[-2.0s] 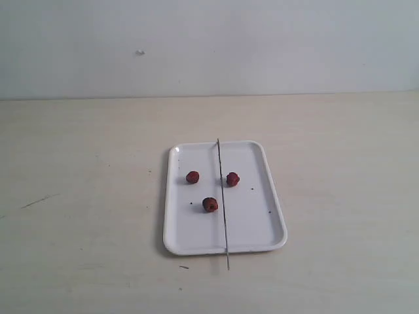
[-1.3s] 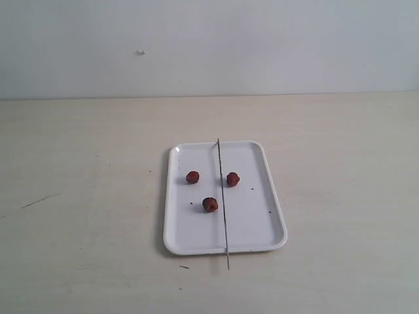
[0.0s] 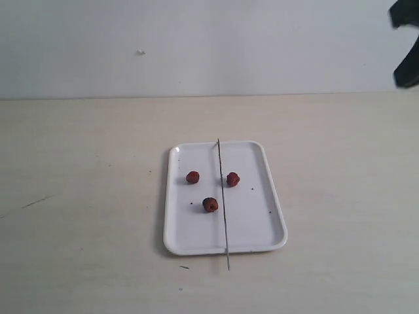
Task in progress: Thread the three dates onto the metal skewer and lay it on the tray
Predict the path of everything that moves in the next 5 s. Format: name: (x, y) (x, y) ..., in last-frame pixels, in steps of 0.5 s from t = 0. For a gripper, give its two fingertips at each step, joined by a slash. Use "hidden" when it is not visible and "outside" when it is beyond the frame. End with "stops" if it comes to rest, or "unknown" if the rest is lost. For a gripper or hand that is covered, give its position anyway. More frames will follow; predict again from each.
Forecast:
thin metal skewer: (223, 203) (223, 203) (223, 203) (223, 203) (223, 203) (223, 203) (222, 204) (221, 191) (230, 150) (246, 97) (300, 65)
robot's right gripper: (392, 84)/(392, 84) (258, 181)/(259, 181) (226, 215)/(233, 214) (211, 223)/(233, 219) (215, 222)/(236, 217) (214, 225)/(235, 221) (218, 231)/(225, 230) (218, 226)/(219, 226) (277, 159)/(278, 159) (308, 111)/(309, 110) (315, 85)/(316, 83)

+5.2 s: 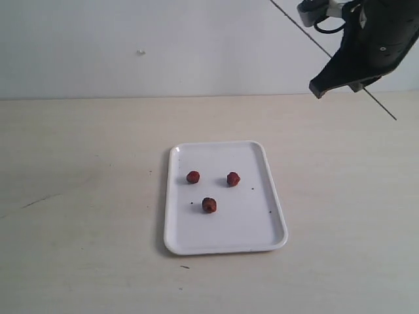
thin metal skewer: (331, 58) (319, 78) (318, 83) (319, 89) (316, 89) (305, 97) (303, 107) (301, 107) stops
robot's left gripper: outside outside outside (126, 81)/(126, 81) outside (87, 155)/(88, 155) (171, 181)/(197, 189) (196, 198)/(226, 198) (197, 207)/(226, 207) (201, 214)/(230, 213) (201, 214)/(230, 213)
robot's right gripper: (352, 88)/(353, 87) (340, 105)/(341, 105) (336, 109)/(337, 109) (339, 114)/(340, 114) (338, 114)/(339, 113) (323, 124)/(324, 124) (321, 132)/(322, 132) (319, 133)/(320, 132) stops

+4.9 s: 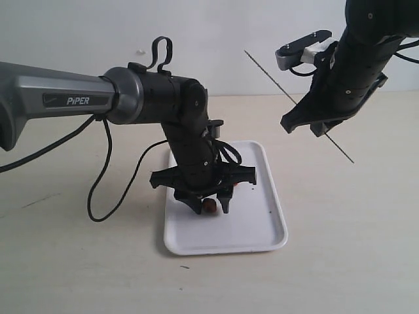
thin metal skewer: (299, 107) (298, 107) (297, 107) (295, 107) (281, 114) (237, 132) (189, 140) (167, 139) (167, 140) (171, 139) (173, 139)
robot's left gripper: (201, 214)/(230, 213) (204, 216)/(226, 215) (204, 216)/(224, 216) (207, 216)/(221, 216) (194, 140)/(208, 137) (144, 76)/(154, 69) (125, 60)/(134, 53) stops
robot's right gripper: (316, 133)/(317, 132) (315, 133)/(317, 132) (313, 134)/(314, 133) (312, 134)/(314, 133) (307, 131)/(308, 131) (260, 168)/(260, 168) (187, 189)/(188, 189) (176, 171)/(177, 171) (172, 175)/(173, 176) (178, 173)/(179, 173) (177, 165)/(178, 165)

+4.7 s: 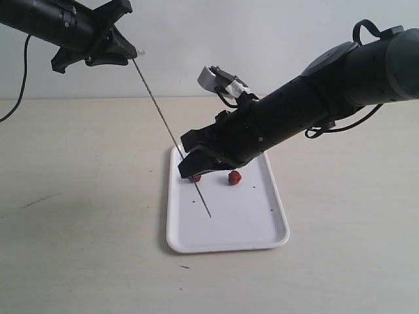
thin metal skewer: (172, 138) (174, 139) (175, 148) (172, 146) (169, 144) (166, 139) (163, 124) (159, 109) (155, 94) (150, 81) (161, 74)
dark red date: hidden hidden hidden hidden hidden hidden hidden hidden hidden (142, 60) (154, 56)
robot's left gripper: (127, 60)/(137, 53) (128, 60)/(137, 53) (127, 61)/(136, 54) (128, 61)/(137, 54) (128, 62)/(138, 55) (126, 62)/(136, 55) (124, 64)/(134, 58) (130, 64)/(140, 57) (149, 68)/(159, 61) (143, 73)/(166, 59) (144, 76)/(169, 62)
robot's right gripper: (180, 171)/(181, 171) (183, 173)/(184, 173) (184, 181)/(185, 181) (178, 174)/(179, 174) (176, 172)/(177, 172) (175, 175)/(176, 175) (177, 171)/(178, 171) (173, 160)/(174, 160) (158, 124)/(159, 124) (156, 108)/(157, 109) (161, 101)/(162, 101)

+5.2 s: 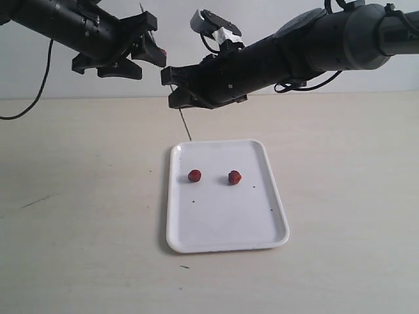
thin metal skewer: (166, 72) (241, 79) (285, 89) (284, 102) (280, 107) stops
dark red date: (159, 54) (231, 62) (272, 71) (270, 85) (264, 90) stops
robot's left gripper: (142, 75)/(166, 62) (146, 79)/(169, 76) (170, 132)/(190, 148) (186, 133)/(203, 152) (189, 157)/(207, 173) (187, 170)/(205, 186) (186, 171)/(205, 187) (189, 170)/(207, 186) (189, 170)/(208, 186) (188, 174)/(207, 190) (192, 177)/(203, 187)
robot's right gripper: (172, 102)/(173, 102) (242, 101)/(243, 101) (299, 125)/(300, 125) (298, 132)/(299, 132) (291, 132)/(292, 132) stops

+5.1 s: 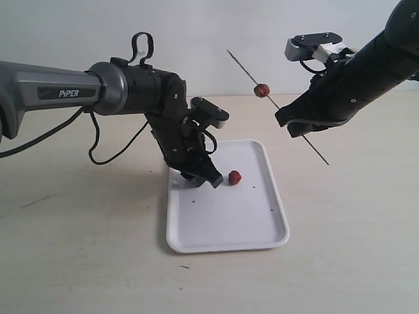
thin metal skewer: (278, 107) (278, 107) (278, 107) (275, 121) (272, 135) (258, 138) (255, 132) (248, 127) (253, 123) (253, 126) (253, 128)
dark red date: (262, 90) (262, 90) (262, 90) (256, 106) (251, 122) (238, 128) (237, 123) (232, 118) (236, 114) (237, 118) (237, 120)
robot's left gripper: (192, 177)/(203, 187) (191, 179)/(203, 188) (192, 181)/(201, 187) (190, 169)/(198, 175) (180, 113)/(187, 110) (157, 86)/(162, 80) (159, 83)/(164, 77) (159, 83)/(164, 77) (163, 84)/(168, 77) (167, 85)/(173, 78) (167, 85)/(172, 78)
robot's right gripper: (291, 133)/(292, 132) (291, 133)/(292, 132) (291, 133)/(292, 132) (298, 135)/(299, 134) (301, 152)/(302, 151) (280, 159)/(281, 158) (285, 156)/(286, 155) (280, 153)/(281, 153) (285, 148)/(285, 147) (284, 150)/(284, 149) (286, 155)/(286, 154)

